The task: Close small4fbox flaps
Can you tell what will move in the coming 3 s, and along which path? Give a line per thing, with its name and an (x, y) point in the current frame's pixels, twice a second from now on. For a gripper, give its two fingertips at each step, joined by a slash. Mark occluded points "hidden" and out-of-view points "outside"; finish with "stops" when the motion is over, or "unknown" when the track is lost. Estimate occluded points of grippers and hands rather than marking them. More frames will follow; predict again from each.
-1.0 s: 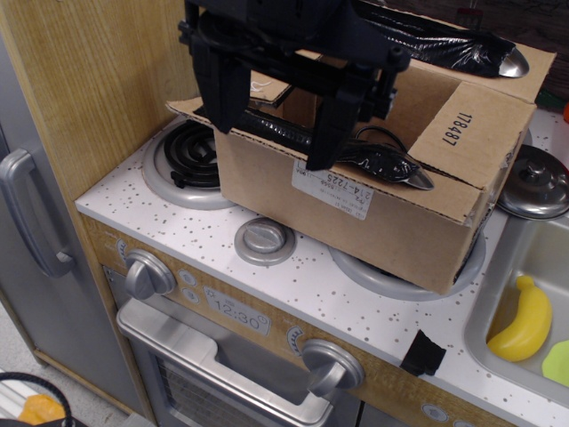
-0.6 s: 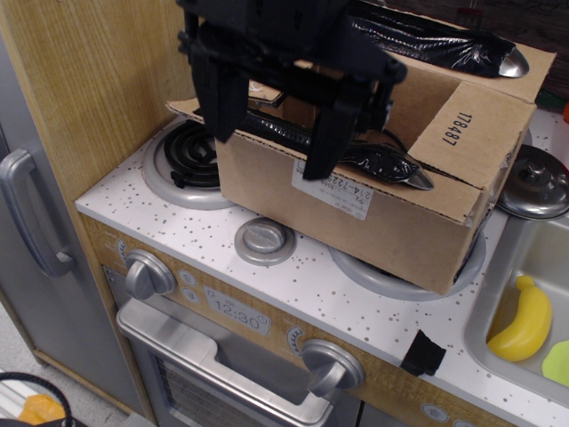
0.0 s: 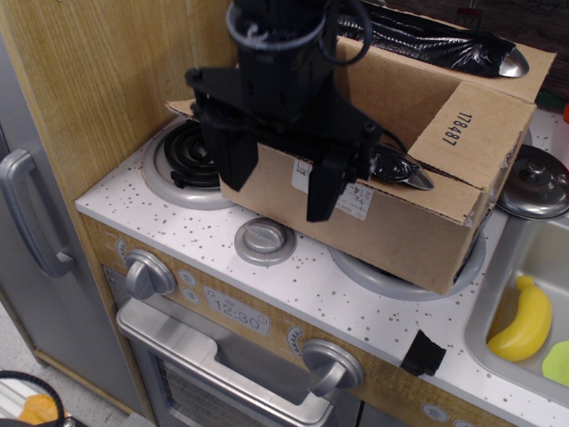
cardboard box flap: (320, 157) (320, 154) (340, 117) (351, 102) (363, 93) (360, 106) (357, 119)
black robot gripper: (236, 190)/(317, 221) (239, 184)/(311, 214) (260, 133)/(325, 165) (291, 98)/(356, 137) (315, 75)/(378, 113) (318, 89)/(377, 122) (322, 104)/(377, 131)

